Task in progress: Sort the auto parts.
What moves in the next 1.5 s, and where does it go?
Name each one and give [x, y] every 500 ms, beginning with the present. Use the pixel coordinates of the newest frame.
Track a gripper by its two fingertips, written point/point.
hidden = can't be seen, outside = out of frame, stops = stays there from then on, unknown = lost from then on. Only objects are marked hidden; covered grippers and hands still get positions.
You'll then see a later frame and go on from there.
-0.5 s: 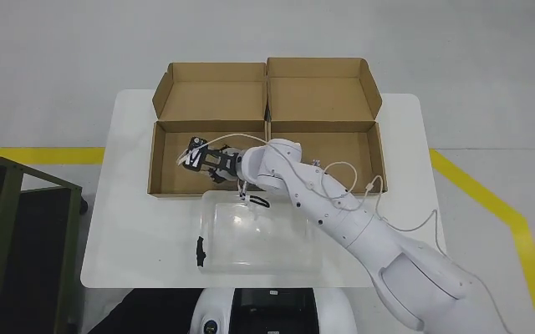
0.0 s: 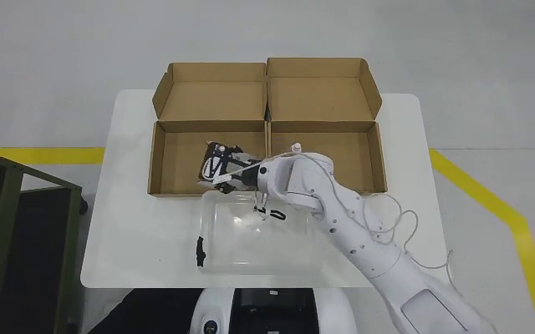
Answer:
robot's right gripper: [199, 187]/[213, 145] [251, 186]/[282, 129] [314, 180]/[359, 133] [357, 191]/[409, 152]

